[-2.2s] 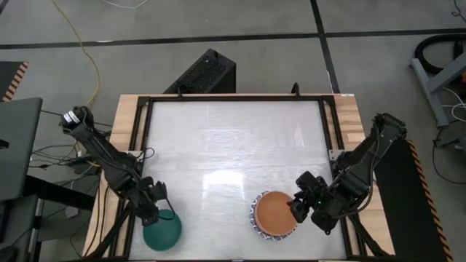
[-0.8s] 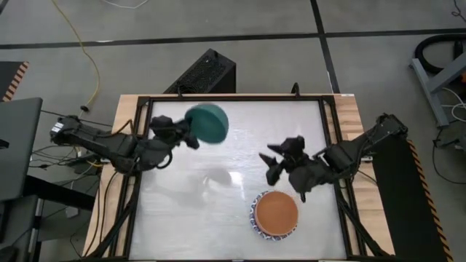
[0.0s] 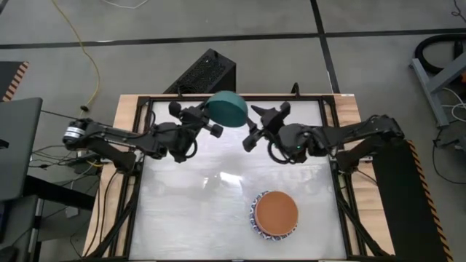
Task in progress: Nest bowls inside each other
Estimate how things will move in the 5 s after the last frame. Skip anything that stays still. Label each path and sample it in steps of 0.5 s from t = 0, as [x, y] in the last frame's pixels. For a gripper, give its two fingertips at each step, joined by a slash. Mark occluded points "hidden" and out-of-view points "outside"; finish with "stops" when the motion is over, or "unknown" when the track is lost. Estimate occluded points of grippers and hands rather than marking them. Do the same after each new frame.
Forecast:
green bowl: [227, 109] [230, 110] [234, 111] [250, 137] [269, 169] [280, 193] [279, 207] [278, 214] stops
robot's left gripper: [208, 99]/[208, 99] [214, 95]/[214, 95] [222, 99]/[224, 101] [218, 102]/[227, 112] [207, 114]/[215, 128] [193, 131]/[197, 145] [194, 144]/[196, 158] [191, 153]/[192, 168] [188, 160]/[188, 176] [185, 158]/[185, 175] [182, 156]/[182, 172]
robot's right gripper: [244, 114]/[253, 106] [244, 107]/[254, 100] [249, 102]/[249, 101] [252, 99]/[253, 98] [273, 142]/[273, 142] [287, 190]/[287, 190] [290, 198]/[290, 198] [286, 204]/[290, 199] [285, 196]/[290, 189] [286, 192]/[289, 188] [277, 187]/[280, 182]

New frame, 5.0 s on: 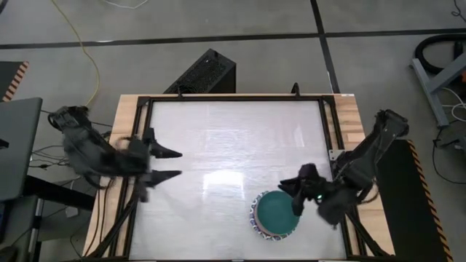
robot's left gripper: [182, 156]/[182, 172] [153, 149]/[144, 165] [132, 144]/[119, 158] [128, 150]/[113, 161] [137, 159]/[124, 169] [159, 151]/[153, 163] [177, 166]/[172, 176] [178, 165]/[173, 176] [180, 162]/[176, 174] [181, 162]/[177, 173] [182, 156]/[180, 167]
robot's right gripper: [277, 187]/[280, 182] [299, 148]/[297, 141] [325, 124]/[322, 117] [322, 133]/[318, 128] [327, 138]/[323, 133] [308, 145]/[306, 141] [299, 147]/[298, 142] [295, 151]/[294, 146] [293, 150]/[292, 145] stops

